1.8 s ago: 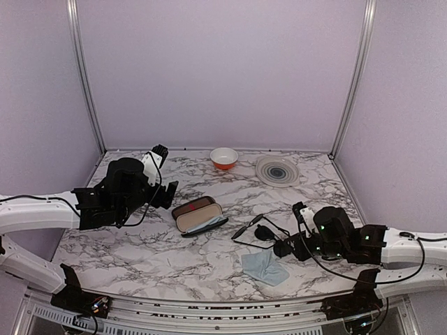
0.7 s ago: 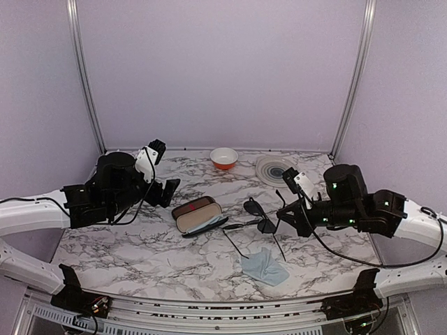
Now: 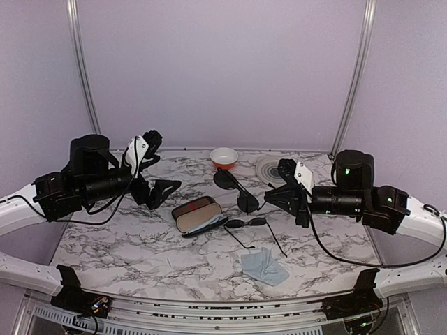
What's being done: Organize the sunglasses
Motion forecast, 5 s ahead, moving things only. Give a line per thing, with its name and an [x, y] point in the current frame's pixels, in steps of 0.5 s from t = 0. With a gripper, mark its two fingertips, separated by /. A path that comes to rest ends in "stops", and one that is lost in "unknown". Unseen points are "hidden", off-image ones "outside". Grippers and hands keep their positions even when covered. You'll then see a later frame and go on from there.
aviator sunglasses: [237, 191] [219, 214] [204, 233] [198, 235] [196, 235] [195, 233] [194, 229] [192, 224] [194, 211] [194, 205] [193, 203]
robot's left gripper: [160, 159]/[180, 184] [160, 191]/[163, 232] [174, 206]/[170, 244] [180, 214]/[174, 246] [181, 216]/[177, 243] [181, 217]/[178, 241] [180, 220]/[177, 243] [178, 214]/[178, 236] [176, 200]/[179, 222] [178, 194]/[182, 214] [176, 192]/[182, 212]
robot's right gripper: [265, 198]/[266, 196] [257, 216]/[256, 215] [244, 236]/[243, 234] [237, 237]/[237, 235] [235, 238]/[234, 236] [234, 236]/[233, 235] [235, 248]/[226, 203] [246, 245]/[241, 207] [240, 210]/[249, 198] [223, 190]/[233, 184] [215, 190]/[224, 185]

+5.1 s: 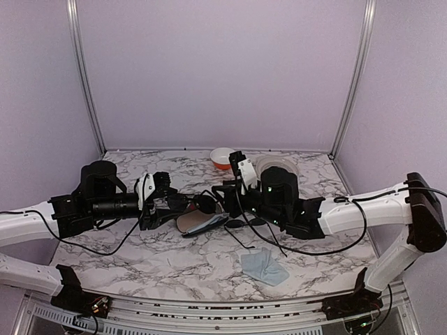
aviator sunglasses: [192, 203] [191, 204] [193, 206] [194, 210] [195, 211] [195, 211] [200, 209] [205, 206] [210, 202] [203, 213] [203, 217]
robot's left gripper: [177, 193]/[182, 212] [177, 193]/[182, 212] [178, 195]/[182, 215] [180, 198]/[183, 218] [181, 200]/[183, 220] [181, 200]/[184, 221] [181, 203]/[183, 223] [176, 190]/[183, 224] [147, 186]/[165, 213] [131, 184]/[153, 209] [131, 185]/[153, 210]
robot's right gripper: [212, 190]/[222, 185] [199, 191]/[209, 186] [206, 183]/[219, 174] [217, 204]/[224, 187] [203, 219]/[206, 203] [198, 216]/[201, 206] [199, 215]/[200, 213] [205, 214]/[205, 213] [216, 200]/[216, 199] [207, 209]/[207, 208] [207, 213]/[206, 211]

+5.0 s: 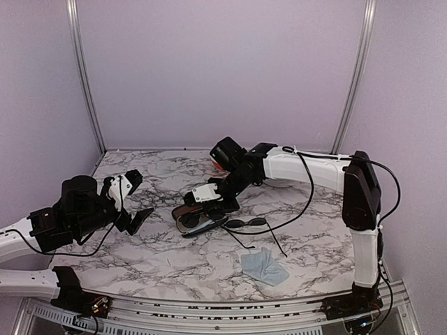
aviator sunglasses: [203, 217] [205, 221] [206, 225] [209, 232] [210, 226] [210, 225] [208, 226] [208, 226] [209, 227] stops
black glasses case with beige lining: [202, 221] [202, 221] [202, 223] [205, 231] [205, 224] [205, 223] [205, 223] [205, 223] stops
robot's left gripper: [131, 185]/[153, 210] [133, 186]/[154, 212] [133, 186]/[154, 212] [134, 187]/[155, 213] [134, 187]/[155, 213] [134, 187]/[155, 213] [135, 189]/[155, 215] [136, 190]/[156, 216] [136, 190]/[156, 216] [140, 195]/[159, 221] [163, 202]/[180, 222]
robot's right gripper: [207, 213]/[206, 211] [207, 216]/[207, 214] [207, 220]/[207, 218] [212, 229]/[211, 228] [213, 224]/[213, 222] [213, 221]/[212, 220] [209, 224]/[209, 222] [212, 223]/[212, 221] [213, 225]/[212, 221] [215, 227]/[213, 222] [216, 230]/[214, 224]

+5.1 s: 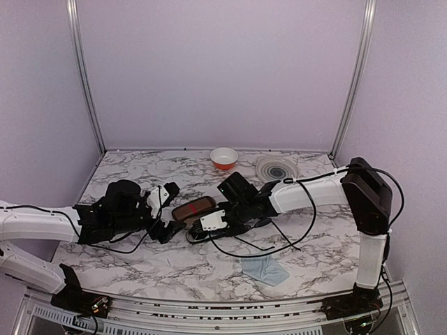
aviator sunglasses: [210, 230] [210, 228] [209, 228] [209, 229] [209, 233] [208, 239] stops
black glasses case with beige lining: [208, 226] [208, 224] [207, 224] [208, 224] [207, 228] [206, 236] [207, 237] stops
robot's left gripper: [169, 204]/[185, 225] [181, 202]/[193, 224] [186, 196]/[194, 213] [190, 207]/[194, 215] [190, 217]/[190, 219] [189, 223]/[190, 224] stops
robot's right gripper: [216, 230]/[214, 225] [215, 229]/[214, 223] [217, 231]/[215, 225] [218, 233]/[216, 228] [216, 235]/[215, 229] [213, 222]/[212, 215] [217, 237]/[215, 229] [217, 241]/[216, 234] [217, 238]/[217, 236] [215, 237]/[215, 236] [214, 242]/[214, 241]

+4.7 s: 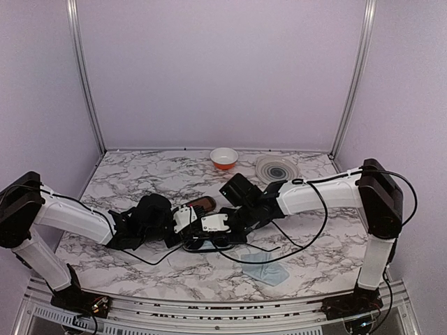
robot's right gripper: [215, 239]/[214, 239] [214, 243]/[214, 240] [218, 246]/[217, 232] [229, 245]/[229, 226] [226, 243]/[228, 212] [226, 243]/[230, 212] [222, 253]/[225, 221] [220, 254]/[221, 223] [218, 242]/[226, 211] [233, 238]/[250, 213] [236, 239]/[253, 215]

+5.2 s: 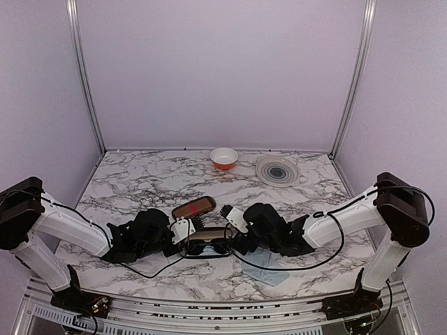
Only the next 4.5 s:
robot's left gripper: [188, 230]/[189, 231] [188, 230]/[189, 231] [187, 230]/[188, 231] [188, 230]/[188, 231] [187, 230]/[188, 232] [187, 230]/[188, 232] [187, 231]/[188, 232] [185, 231]/[188, 237] [177, 221]/[183, 233] [176, 232]/[184, 257]
robot's right gripper: [230, 238]/[248, 214] [228, 240]/[246, 216] [231, 238]/[243, 208] [227, 260]/[225, 227] [221, 259]/[219, 228] [220, 258]/[217, 228] [220, 254]/[218, 229] [219, 251]/[218, 231] [220, 250]/[219, 234] [220, 248]/[219, 236]

